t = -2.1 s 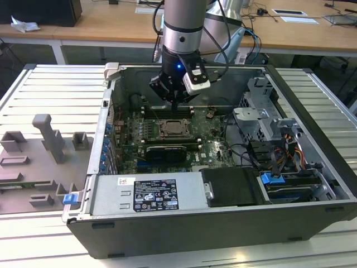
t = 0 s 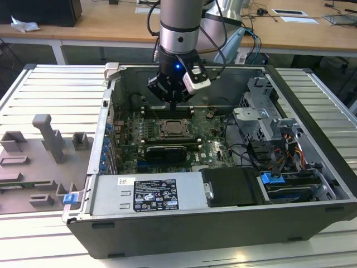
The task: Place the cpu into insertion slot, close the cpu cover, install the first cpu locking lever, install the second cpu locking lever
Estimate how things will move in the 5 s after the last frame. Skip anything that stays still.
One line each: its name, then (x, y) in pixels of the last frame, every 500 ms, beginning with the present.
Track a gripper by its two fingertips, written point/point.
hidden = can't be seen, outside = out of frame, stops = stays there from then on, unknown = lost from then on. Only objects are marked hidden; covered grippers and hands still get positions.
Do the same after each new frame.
gripper: (172, 114)/(172, 114) (172, 113)/(172, 113) (172, 113)/(172, 113) (170, 113)/(169, 113) (168, 113)/(167, 113) (167, 113)/(166, 113) stops

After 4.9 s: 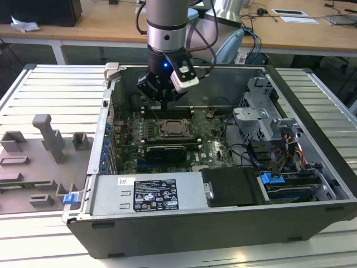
gripper: (164, 113)/(164, 113) (163, 113)/(163, 113) (162, 113)/(162, 113) (161, 113)/(161, 113) (159, 113)/(159, 113) (158, 113)/(158, 113) (156, 113)/(156, 113) (152, 113)/(152, 113) (149, 113)/(149, 113) (146, 113)/(146, 113) (145, 111)/(144, 111)

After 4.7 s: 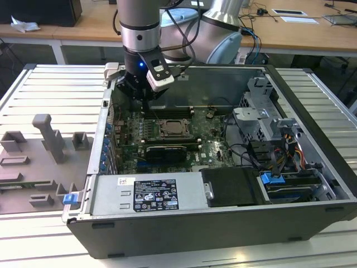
metal cpu locking lever: (154, 112) (154, 112) (155, 112) (158, 112) (167, 114) (171, 115) stops
gripper: (146, 112)/(146, 112) (144, 110)/(144, 110) (144, 109)/(144, 109) (146, 108)/(146, 108) (149, 108)/(149, 108) (151, 108)/(150, 108) stops

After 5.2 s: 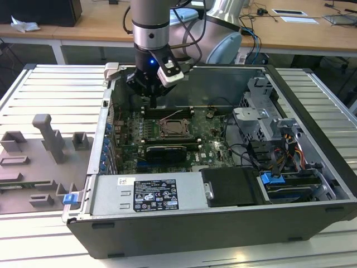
gripper: (153, 108)/(153, 108) (154, 108)/(154, 108) (154, 108)/(154, 108) (155, 109)/(155, 109) (158, 109)/(158, 109) (159, 106)/(159, 106) (162, 109)/(162, 109) (166, 111)/(166, 111) (169, 113)/(169, 113) (171, 114)/(171, 114) (174, 115)/(174, 115)

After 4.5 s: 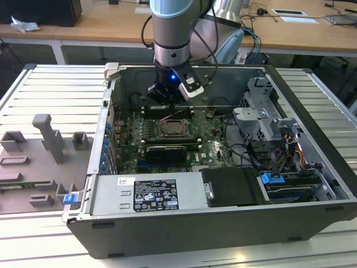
gripper: (171, 114)/(171, 114) (174, 115)/(174, 115) (177, 116)/(177, 116) (179, 118)/(179, 118) stops

